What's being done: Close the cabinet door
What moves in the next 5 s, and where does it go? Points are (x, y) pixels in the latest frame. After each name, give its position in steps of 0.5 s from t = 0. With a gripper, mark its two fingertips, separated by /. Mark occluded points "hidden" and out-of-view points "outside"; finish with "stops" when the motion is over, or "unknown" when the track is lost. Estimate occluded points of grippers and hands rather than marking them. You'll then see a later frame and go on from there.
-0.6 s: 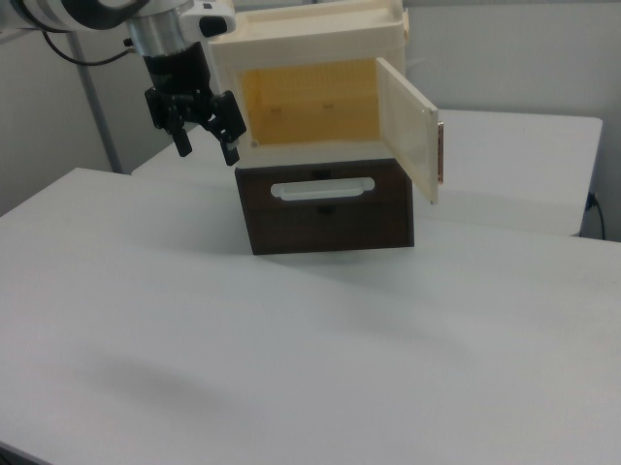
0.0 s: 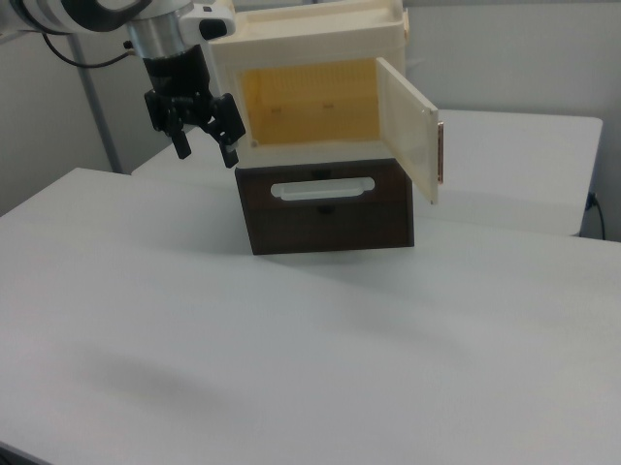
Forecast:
cream cabinet door: (408, 127) (408, 127) (408, 127) (408, 127) (408, 127) (408, 127) (408, 127) (400, 128) (390, 130) (367, 129) (340, 127)
gripper: (232, 165)/(190, 157) (232, 165)/(190, 157) (234, 164)/(188, 159) (230, 165)/(213, 163) (275, 131)/(275, 131) (367, 93)/(367, 92) (445, 101)/(445, 100) (469, 117)/(469, 117) (451, 117)/(450, 117) (419, 122)/(419, 122) (360, 115)/(360, 114)

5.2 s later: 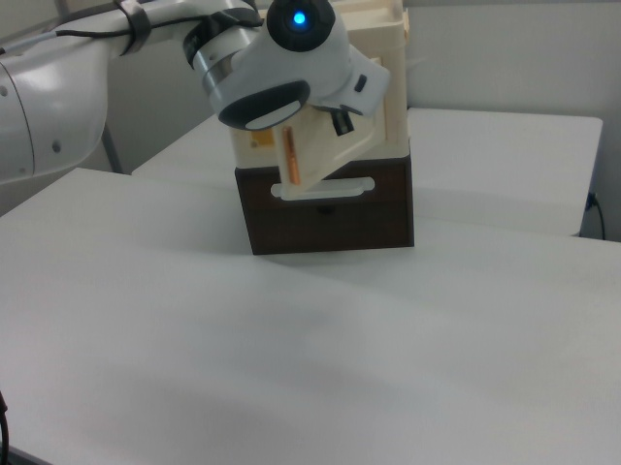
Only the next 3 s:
cream cabinet door: (328, 126) (320, 115) (312, 105) stops
gripper: (341, 112)/(341, 111) (300, 107)/(300, 107) (311, 104)/(311, 103) (306, 110)/(306, 110) (269, 149)/(268, 149) (210, 165)/(185, 154) (205, 162)/(164, 149)

